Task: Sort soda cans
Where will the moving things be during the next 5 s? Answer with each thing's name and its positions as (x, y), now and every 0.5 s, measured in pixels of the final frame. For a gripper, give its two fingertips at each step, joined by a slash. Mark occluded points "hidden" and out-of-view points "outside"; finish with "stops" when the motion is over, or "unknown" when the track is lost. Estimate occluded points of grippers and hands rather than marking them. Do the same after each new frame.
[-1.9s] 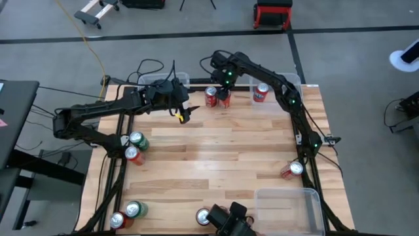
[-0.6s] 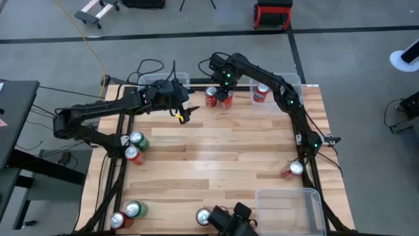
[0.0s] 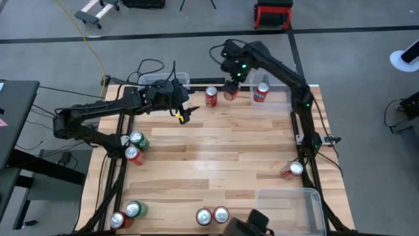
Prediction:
red soda can: (232, 90) (249, 77) (263, 88) (266, 94) (265, 97) (263, 100) (262, 103) stops
robot's right gripper: (229, 90)/(235, 82) (248, 76)/(257, 68) (263, 85)/(272, 79) (261, 95)/(269, 89) (258, 99)/(267, 94) (257, 102)/(265, 97) stops

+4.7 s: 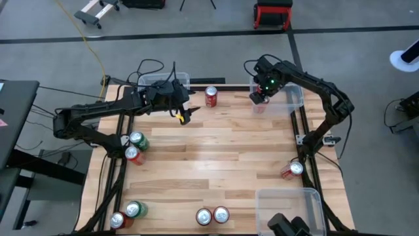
robot's left gripper: (196, 93)/(200, 107) (196, 93)/(200, 107) (196, 93)/(200, 107) (196, 93)/(200, 107) (196, 93)/(200, 107) (195, 95)/(199, 108) (195, 95)/(199, 109) (196, 95)/(200, 109) (197, 105)/(200, 119) (201, 114)/(202, 128) (207, 120)/(209, 133)
robot's right gripper: (256, 102)/(265, 97) (255, 103)/(265, 97) (257, 104)/(266, 98) (259, 106)/(268, 99) (257, 99)/(266, 92) (254, 97)/(264, 90) (251, 100)/(261, 93) (262, 90)/(273, 83) (271, 120)/(281, 111) (259, 155)/(265, 143) (274, 172)/(281, 161)

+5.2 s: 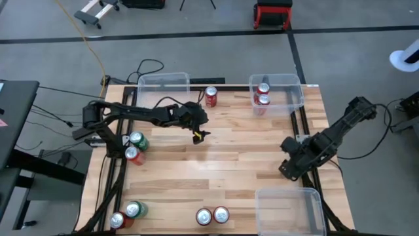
red soda can: hidden (291, 170) (291, 170) hidden hidden hidden (282, 180) (282, 206) hidden hidden hidden
robot's left gripper: (209, 121)/(211, 133) (210, 124)/(211, 137) (208, 127)/(209, 140) (208, 127)/(209, 140) (209, 126)/(210, 139) (208, 124)/(210, 137) (205, 125)/(207, 138) (210, 124)/(212, 136) (211, 125)/(212, 136) (210, 126)/(210, 136) (206, 109)/(208, 122)
robot's right gripper: (284, 166)/(293, 157) (291, 167)/(301, 159) (291, 172)/(305, 161) (286, 175)/(298, 164) (284, 177)/(293, 168) (281, 174)/(288, 163) (286, 182)/(289, 171) (284, 213)/(289, 200) (269, 211)/(274, 198) (265, 211)/(271, 194) (267, 220)/(270, 200)

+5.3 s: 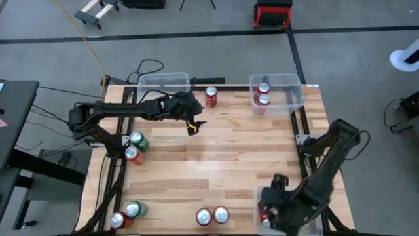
red soda can: (265, 214) (265, 214) (263, 214) (264, 212) (267, 212) (270, 211) (271, 210) stops
robot's left gripper: (204, 110)/(206, 123) (201, 115)/(202, 129) (204, 124)/(204, 139) (206, 127)/(205, 141) (206, 128)/(205, 143) (206, 129)/(204, 144) (206, 124)/(204, 139) (212, 118)/(210, 133) stops
robot's right gripper: (264, 212)/(267, 192) (268, 199)/(273, 179) (268, 211)/(273, 194) (267, 221)/(270, 204) (265, 212)/(272, 197) (266, 209)/(280, 204) (264, 215)/(279, 215) (271, 216)/(286, 215) (272, 216)/(285, 212) (272, 215)/(284, 210) (271, 212)/(280, 208)

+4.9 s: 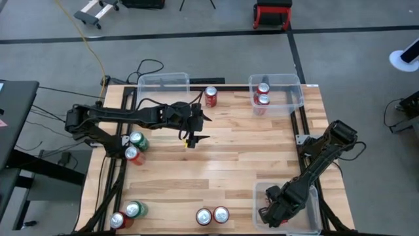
red soda can: (277, 210) (263, 206) (264, 206) (266, 205) (265, 205) (264, 206) hidden (258, 193) (257, 191) (254, 186) (251, 182)
clear plastic bin: (286, 208) (283, 206) (283, 206) (283, 206) (283, 206) (282, 206) (280, 204) (274, 197) (270, 192) (263, 187) (256, 183)
robot's left gripper: (212, 121)/(210, 136) (213, 120)/(211, 135) (214, 121)/(211, 136) (214, 123)/(211, 138) (213, 125)/(210, 140) (212, 125)/(210, 140) (205, 124)/(204, 138) (203, 124)/(203, 138) (206, 142)/(201, 155) (204, 140)/(202, 153) (196, 139)/(194, 152)
robot's right gripper: (272, 213)/(281, 209) (265, 214)/(273, 210) (277, 208)/(278, 207) (287, 215)/(287, 215) (280, 216)/(280, 216) (270, 216)/(270, 216) (253, 181)/(253, 181) (253, 163)/(253, 163) (261, 168)/(263, 156) (255, 170)/(257, 157) (244, 159)/(244, 158)

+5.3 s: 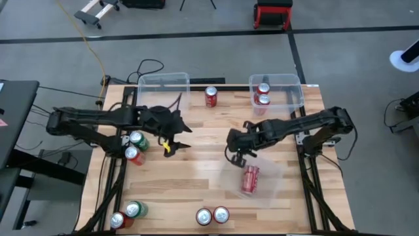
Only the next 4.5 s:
red soda can: (249, 179) (236, 166) (223, 154) (218, 153) (216, 156) (216, 161) (219, 155) (218, 148) (216, 142) (215, 133)
clear plastic bin: (251, 180) (235, 165) (219, 149) (215, 146) (213, 148) (211, 155) (218, 152) (222, 142) (222, 137) (221, 134)
robot's left gripper: (192, 132)/(190, 146) (195, 128)/(195, 142) (194, 118)/(195, 131) (192, 125)/(194, 137) (194, 126)/(194, 128) (202, 135)/(202, 136) (206, 128)/(206, 129) (215, 131)/(215, 132) (216, 126)/(216, 127) (213, 126)/(213, 126)
robot's right gripper: (234, 145)/(235, 144) (220, 119)/(221, 118) (217, 114)/(218, 113) (214, 117)/(215, 117) (217, 125)/(218, 124) (225, 150)/(229, 142) (238, 155)/(242, 148) (235, 161)/(238, 154) (236, 158)/(238, 151) (243, 155)/(248, 148)

